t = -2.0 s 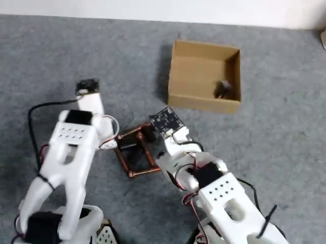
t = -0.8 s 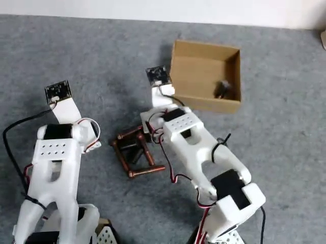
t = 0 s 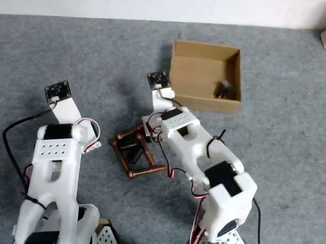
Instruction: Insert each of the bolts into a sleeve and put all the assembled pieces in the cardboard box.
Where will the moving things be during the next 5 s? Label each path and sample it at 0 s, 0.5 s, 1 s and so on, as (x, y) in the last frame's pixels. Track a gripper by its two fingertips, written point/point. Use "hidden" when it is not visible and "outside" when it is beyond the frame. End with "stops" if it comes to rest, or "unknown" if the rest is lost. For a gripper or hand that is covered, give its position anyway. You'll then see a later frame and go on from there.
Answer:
copper bolt: (121, 157) (121, 157) (121, 157) (121, 157) (121, 157) (121, 157) (121, 157) (121, 157) (119, 156) hidden (121, 103)
black sleeve: hidden hidden hidden (202, 127) (203, 136) (203, 143) (203, 142) (203, 142) (202, 143) (202, 143) (184, 141)
left gripper: (81, 133)/(92, 130) (81, 133)/(92, 130) (81, 134)/(92, 131) (93, 139)/(104, 134) (112, 149)/(123, 144) (117, 153)/(128, 149) (114, 153)/(125, 150) (114, 154)/(126, 151) (115, 153)/(123, 151) (115, 138)/(122, 137) (118, 110)/(125, 108)
right gripper: (155, 130)/(167, 127) (155, 123)/(167, 119) (155, 115)/(167, 112) (183, 125)/(194, 123) (197, 140)/(209, 138) (197, 145)/(209, 143) (197, 145)/(209, 143) (197, 145)/(209, 143) (196, 146)/(208, 144) (196, 146)/(208, 144) (178, 143)/(189, 140)

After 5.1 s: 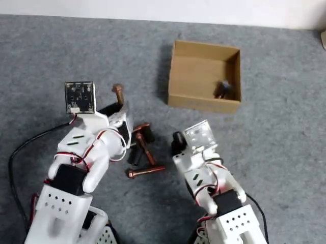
copper bolt: (121, 103) (142, 104) (146, 106) (150, 108) (153, 110) (159, 114) (158, 112) (155, 108) (154, 106) (163, 105) (163, 103)
black sleeve: (179, 140) (167, 142) (167, 141) (168, 140) (169, 139) (170, 138) (168, 139) (166, 139) (164, 139) (168, 136) (172, 131)
left gripper: (118, 104)/(126, 102) (140, 105)/(148, 103) (143, 107)/(152, 105) (147, 109)/(156, 107) (151, 111)/(159, 109) (156, 113)/(165, 112) (155, 112)/(164, 110) (152, 109)/(161, 107) (152, 107)/(161, 105) (161, 107)/(170, 106) (160, 106)/(169, 104)
right gripper: (174, 143)/(185, 139) (161, 144)/(172, 139) (162, 144)/(173, 138) (162, 143)/(173, 137) (163, 142)/(174, 136) (165, 141)/(175, 135) (163, 141)/(173, 135) (160, 141)/(170, 134) (159, 140)/(169, 133) (163, 136)/(173, 129) (166, 132)/(177, 126)

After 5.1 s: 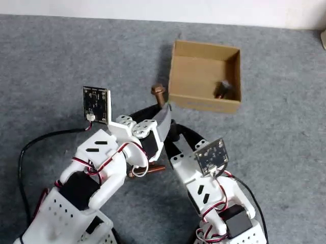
copper bolt: (163, 103) (156, 97) (157, 100) (159, 102) (161, 106) (163, 118) (169, 127) (172, 136) (177, 135) (186, 132) (195, 128)
black sleeve: (173, 130) (172, 130) (170, 132) (170, 132) (170, 133) (169, 135) (171, 134) (170, 133) (176, 132) (185, 129) (194, 126)
left gripper: (160, 105)/(169, 103) (154, 99)/(163, 97) (154, 101)/(163, 99) (157, 104)/(165, 101) (159, 108)/(167, 106) (161, 120)/(173, 119) (164, 124)/(189, 126) (162, 122)/(188, 123) (149, 118)/(172, 118) (129, 114)/(144, 113) (109, 110)/(116, 108)
right gripper: (167, 132)/(177, 125) (166, 132)/(177, 125) (164, 134)/(174, 127) (164, 133)/(174, 127) (164, 134)/(175, 127) (164, 135)/(174, 128) (165, 134)/(176, 128) (165, 134)/(175, 128) (170, 132)/(181, 127) (179, 129)/(190, 124) (187, 126)/(199, 121)

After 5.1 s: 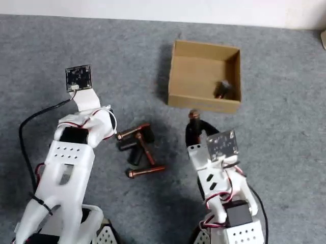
copper bolt: (197, 128) hidden hidden hidden hidden (218, 89) stops
black sleeve: (196, 126) hidden hidden hidden hidden (218, 88) stops
left gripper: (105, 109)/(111, 107) (105, 109)/(111, 107) (105, 109)/(111, 107) (105, 109)/(111, 107) (107, 110)/(113, 107) (110, 110)/(115, 108) (104, 118)/(112, 115) (113, 118)/(119, 116) (101, 122)/(107, 120) (90, 126)/(96, 124) (79, 125)/(84, 123)
right gripper: (189, 126)/(201, 121) (198, 111)/(209, 108) (207, 97)/(218, 95) (212, 87)/(226, 86) (221, 68)/(246, 67) (232, 43)/(267, 43) (264, 11)/(320, 13) (239, 126)/(289, 121) (192, 132)/(230, 123) (144, 138)/(171, 126) (132, 152)/(153, 137)

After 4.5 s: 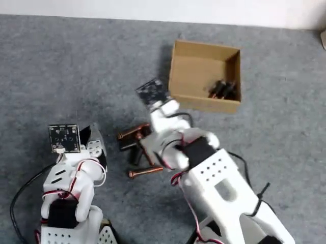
black sleeve: (148, 134) hidden hidden hidden hidden hidden (185, 120) (190, 125) (194, 131) stops
left gripper: (90, 126)/(96, 124) (79, 125)/(84, 123) (79, 125)/(84, 123) (79, 125)/(84, 123) (79, 125)/(83, 123) (78, 124)/(83, 122) (76, 123)/(83, 121) (92, 124)/(100, 123) (110, 128)/(118, 125) (115, 133)/(119, 126) (121, 138)/(120, 127)
right gripper: (144, 138)/(171, 126) (132, 152)/(153, 137) (141, 140)/(161, 130) (141, 138)/(157, 131) (145, 135)/(156, 131) (159, 130)/(171, 126) (174, 125)/(185, 121) (184, 128)/(196, 125) (188, 133)/(201, 131) stops

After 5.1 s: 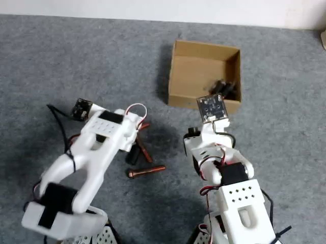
copper bolt: (133, 131) (129, 131) (126, 130) (121, 132) (115, 131) (113, 122) (120, 117) (127, 111) (138, 109) (152, 109) (166, 108)
black sleeve: (194, 133) (193, 133) (193, 133) (193, 133) (193, 133) (190, 133) (182, 131) (174, 130) stops
black sleeve: (127, 144) (127, 144) (127, 144) (120, 155) (108, 172) (108, 172) (108, 172) (108, 172) hidden hidden hidden
left gripper: (122, 139)/(120, 127) (117, 137)/(117, 127) (113, 134)/(113, 126) (108, 135)/(108, 128) (101, 130)/(104, 124) (102, 116)/(107, 112) (111, 110)/(118, 107) (121, 103)/(129, 102) (133, 100)/(142, 99) (146, 100)/(155, 99) (159, 99)/(169, 99)
right gripper: (187, 135)/(200, 133) (187, 135)/(199, 133) (187, 135)/(199, 133) (187, 135)/(199, 133) (187, 135)/(199, 133) (184, 134)/(196, 131) (176, 132)/(187, 128) (168, 130)/(179, 124) (165, 129)/(175, 122) stops

